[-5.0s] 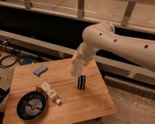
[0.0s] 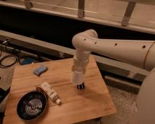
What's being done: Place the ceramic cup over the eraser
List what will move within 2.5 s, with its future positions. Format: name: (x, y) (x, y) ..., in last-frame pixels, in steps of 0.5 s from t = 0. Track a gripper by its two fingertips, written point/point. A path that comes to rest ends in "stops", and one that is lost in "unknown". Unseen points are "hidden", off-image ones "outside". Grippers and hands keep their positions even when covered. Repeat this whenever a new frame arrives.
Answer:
white ceramic cup: (78, 78) (77, 77) (79, 78) (84, 81) (82, 80) (80, 80)
robot's right gripper: (78, 71)/(80, 71) (78, 71)/(79, 71) (77, 71)/(81, 72) (84, 74)/(88, 75) (79, 72)/(90, 76) (76, 71)/(90, 76)

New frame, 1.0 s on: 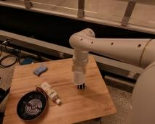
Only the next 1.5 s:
white ceramic cup: (79, 78) (84, 81) (82, 80) (80, 80)
robot's right gripper: (77, 71)/(81, 72) (84, 74)/(88, 75) (79, 72)/(90, 76) (76, 71)/(90, 76)

